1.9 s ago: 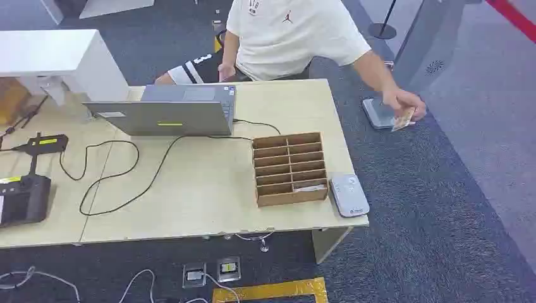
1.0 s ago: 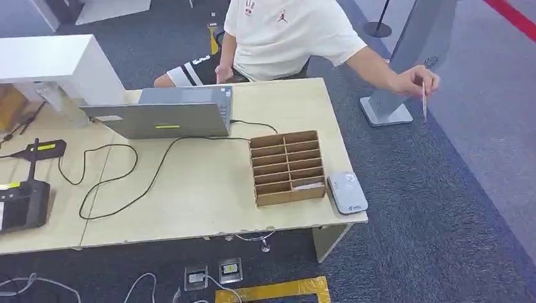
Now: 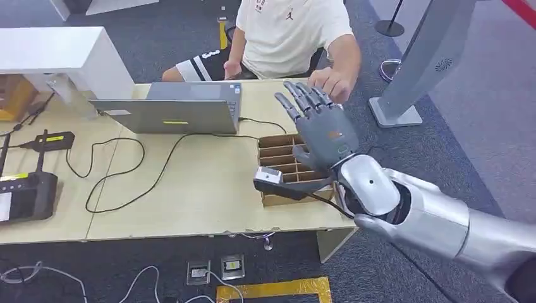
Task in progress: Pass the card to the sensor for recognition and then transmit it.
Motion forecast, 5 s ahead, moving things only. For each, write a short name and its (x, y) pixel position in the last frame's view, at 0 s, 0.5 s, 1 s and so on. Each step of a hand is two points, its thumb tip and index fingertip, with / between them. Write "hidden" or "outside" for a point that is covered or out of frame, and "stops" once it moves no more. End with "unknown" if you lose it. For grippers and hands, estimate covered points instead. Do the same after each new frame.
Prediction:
tan printed card: hidden (314, 133) hidden hidden (356, 167) (377, 179) (388, 188) (375, 190) (357, 193) (342, 195) (341, 196)
white card: (316, 188) (314, 188) (313, 188) (313, 188) (313, 188) (313, 188) (313, 184) (312, 180) stops
robot hand: (295, 149)/(277, 95) (311, 141)/(304, 81) (324, 95)/(331, 64) (336, 122)/(347, 90) (349, 148)/(362, 115) (376, 171)/(394, 139) (388, 180)/(405, 151) (374, 186)/(389, 158) (354, 193)/(367, 167) (337, 200)/(350, 174) (336, 202)/(348, 177)
human hand on the right: (312, 88)/(320, 95) (305, 126)/(312, 128) (321, 104)/(328, 111) (330, 132)/(338, 137) (340, 160)/(348, 163) (324, 147)/(332, 156) (315, 129)/(319, 141) (306, 117)/(307, 124) (288, 99)/(286, 101) (282, 93)/(280, 92) (325, 129)/(336, 140)

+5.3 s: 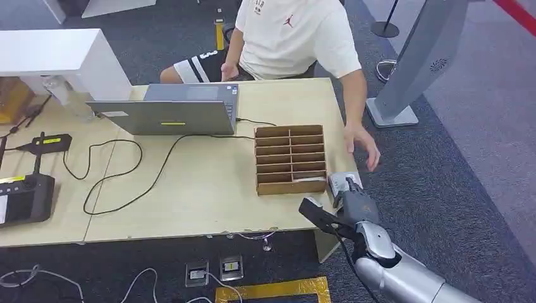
tan printed card: (341, 198) (362, 176) (376, 167) (373, 177) (367, 184) (358, 186) (348, 187) (346, 185) (364, 152) (342, 138) (308, 140)
robot hand: (336, 203)/(348, 178) (358, 173)/(375, 148) (370, 160)/(391, 136) (368, 172)/(387, 148) (363, 180)/(379, 157) (353, 185)/(370, 161) (343, 189)/(358, 165) (341, 186)/(357, 163) (358, 147)/(380, 120) (334, 131)/(349, 97) (301, 133)/(309, 97)
human hand on the right: (350, 151)/(370, 169) (348, 156)/(365, 168) (340, 153)/(357, 164) (329, 144)/(352, 161) (328, 145)/(353, 163) (328, 145)/(352, 163) (328, 145)/(352, 163) (327, 145)/(352, 163) (338, 131)/(359, 142) (319, 106)/(345, 112) (297, 117)/(307, 130)

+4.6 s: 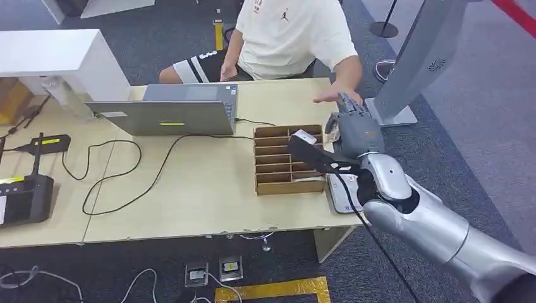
tan printed card: (336, 136) (301, 141) hidden (287, 116) stops
robot hand: (327, 130)/(340, 94) (295, 134)/(301, 98) (307, 136)/(317, 90) (286, 126)/(314, 80) (295, 181)/(298, 132) (305, 198)/(307, 146) (308, 196)/(312, 147) (311, 195)/(316, 147) (313, 195)/(319, 149) (313, 197)/(317, 152) (309, 200)/(313, 155)
human hand on the right: (314, 100)/(341, 105) (292, 121)/(299, 136) (307, 106)/(312, 115) (301, 109)/(306, 118) (268, 46)/(259, 43) (255, 20)/(250, 16) (254, 24)/(249, 17) (252, 28)/(248, 19) (252, 35)/(248, 26) (256, 53)/(255, 58) (256, 58)/(256, 66)

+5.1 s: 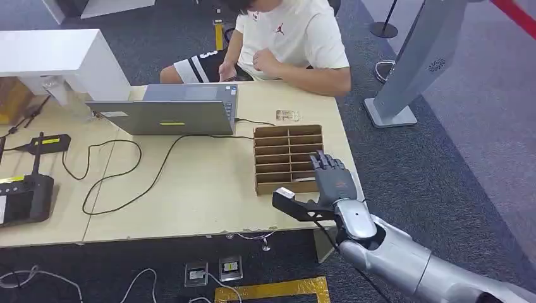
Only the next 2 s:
white card: (309, 179) (309, 179) (311, 166) (314, 153) (316, 141)
robot hand: (308, 201)/(312, 156) (313, 189)/(315, 168) (316, 170)/(322, 145) (318, 150)/(329, 121) (321, 131)/(337, 97)
human hand on the right: (255, 59)/(255, 66) (255, 59)/(255, 66) (256, 56)/(254, 62) (257, 54)/(254, 58) (259, 52)/(254, 54)

